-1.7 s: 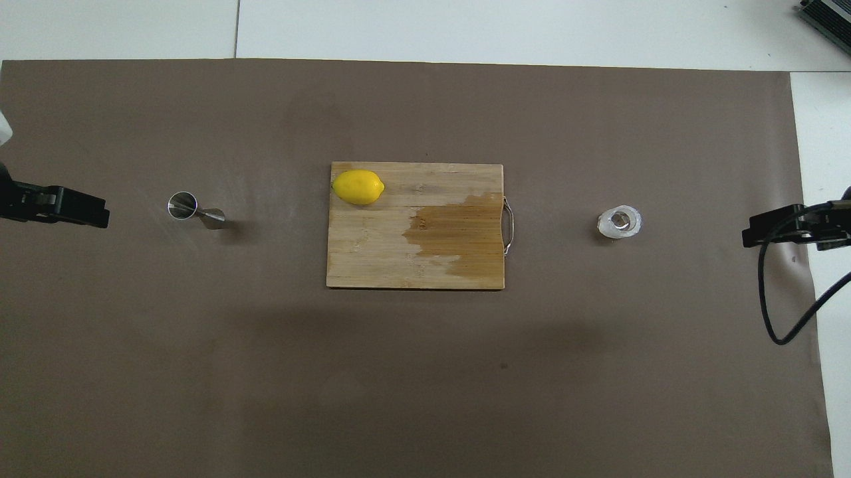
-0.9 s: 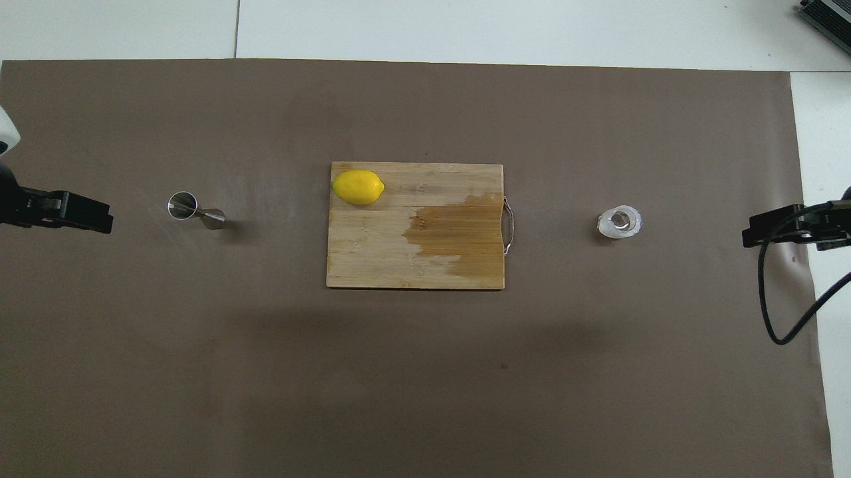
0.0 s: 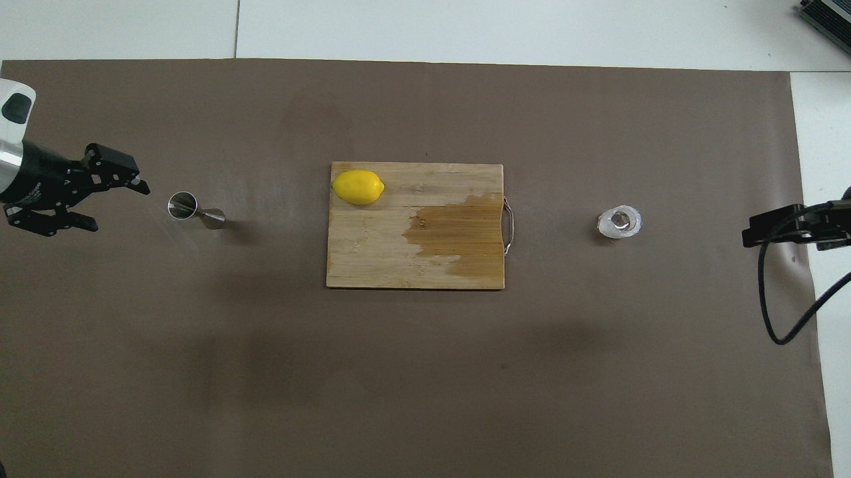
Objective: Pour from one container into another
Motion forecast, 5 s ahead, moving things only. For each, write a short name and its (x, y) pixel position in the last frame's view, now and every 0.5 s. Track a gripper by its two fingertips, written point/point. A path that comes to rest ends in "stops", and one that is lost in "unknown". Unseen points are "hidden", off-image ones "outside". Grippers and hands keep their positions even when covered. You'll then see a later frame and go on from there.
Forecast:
robot's left gripper: (142, 187)/(94, 223) (156, 177)/(140, 230) (161, 173)/(163, 227) (162, 168)/(175, 218) (171, 173)/(186, 221) (177, 181)/(192, 228) (179, 181)/(194, 228) (175, 182)/(189, 227) (180, 184)/(194, 226) (185, 189)/(195, 220) (188, 194)/(195, 215)

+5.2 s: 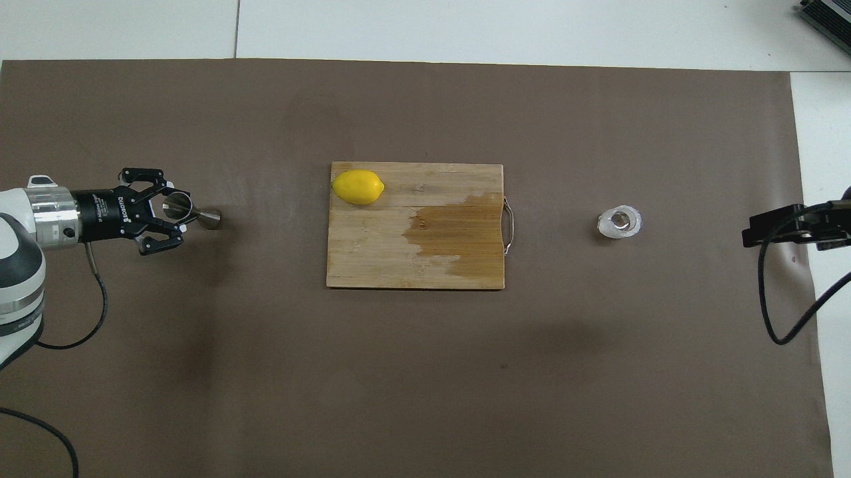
metal jigger: (190, 210) (189, 208) (210, 201) (243, 188) (317, 172) (401, 175) (438, 197) (456, 214) (458, 220) stops
robot's left gripper: (188, 194)/(195, 215) (190, 192)/(197, 213) (224, 188)/(226, 196) (258, 178)/(260, 186) (333, 153)/(338, 161) (412, 159)/(418, 166) (449, 180)/(454, 187) (468, 196)/(473, 203) (462, 192)/(481, 213) (454, 187)/(485, 220) (461, 172)/(497, 211)

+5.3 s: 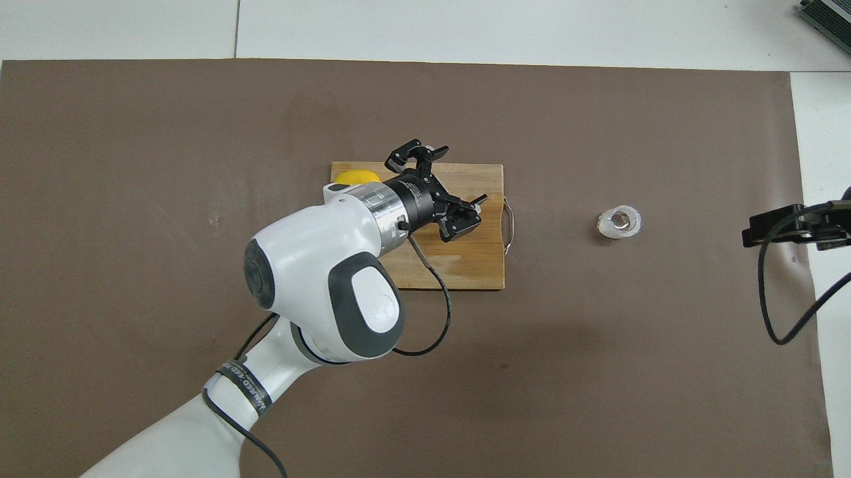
small clear glass: (618, 222) (618, 222) (618, 222) (618, 222) (618, 222) (618, 222) (618, 222) (618, 222) (618, 221) (613, 215) (599, 203)
robot's left gripper: (441, 147)/(477, 191) (383, 146)/(397, 200) (335, 149)/(323, 202) (291, 156)/(248, 190) (237, 163)/(180, 180) (147, 170)/(78, 178) (109, 189)/(34, 191) (112, 196)/(36, 197) (115, 199)/(43, 203) (109, 208)/(34, 209) (110, 215)/(35, 216)
robot's right gripper: (819, 241)/(749, 238) (819, 242)/(749, 239) (811, 212)/(756, 244) (776, 195)/(758, 251) (699, 200)/(698, 250) (648, 202)/(646, 247) (626, 203)/(626, 247) (619, 199)/(618, 243) (612, 206)/(611, 240) (610, 211)/(610, 234) (595, 191)/(595, 217)

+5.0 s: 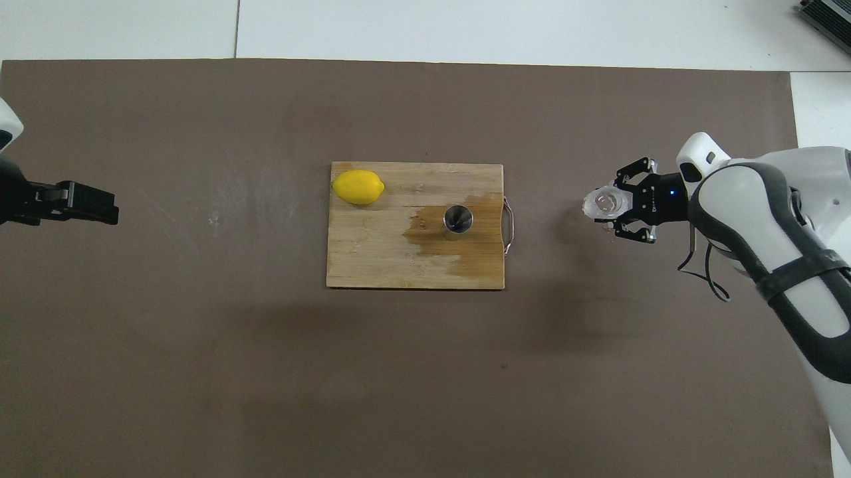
small clear glass: (605, 204) (548, 194) (508, 203) (489, 210) (483, 213) hidden hidden hidden hidden hidden hidden
robot's right gripper: (598, 193)/(597, 218) (541, 183)/(539, 210) (507, 193)/(505, 220) (497, 199)/(496, 226) (494, 198)/(494, 226) (497, 193)/(499, 221) (498, 188)/(502, 216) (494, 188)/(499, 216) stops

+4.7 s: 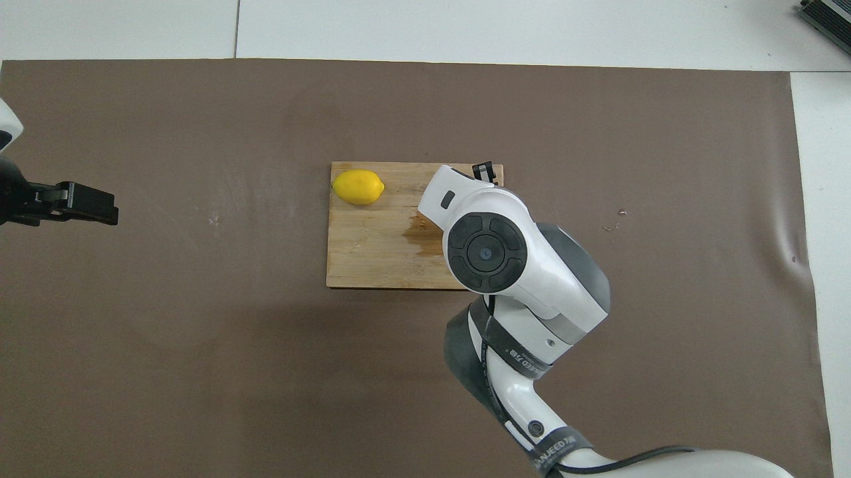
small clear glass: hidden hidden hidden hidden hidden (523, 181) (572, 177) (626, 199) (635, 215) (633, 221) (632, 224)
robot's right gripper: (491, 188)/(498, 216) (490, 189)/(497, 216) (490, 189)/(497, 216) (490, 188)/(496, 216) (495, 182)/(499, 211) (524, 168)/(523, 199) (570, 163)/(567, 192) (627, 189)/(624, 215) (628, 209)/(626, 235) (623, 209)/(622, 242) (635, 189)/(630, 237)

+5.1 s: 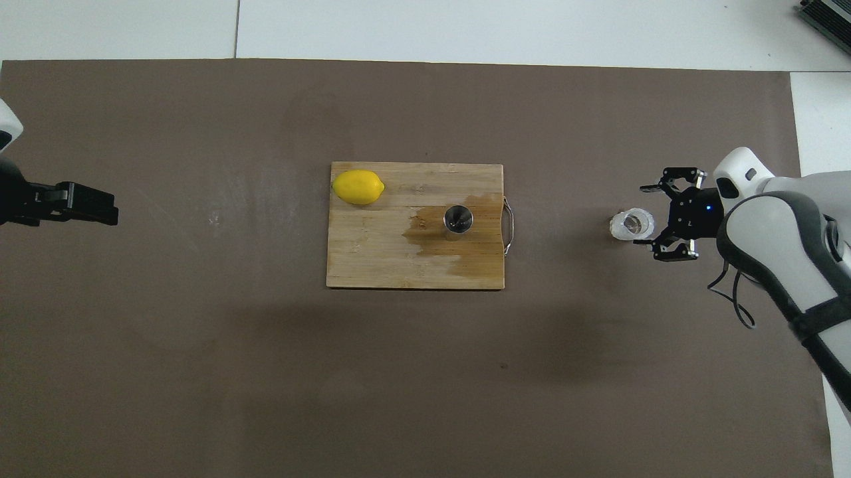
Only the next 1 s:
robot's right gripper: (642, 191)/(636, 239) (670, 205)/(644, 245) (708, 232)/(659, 249)

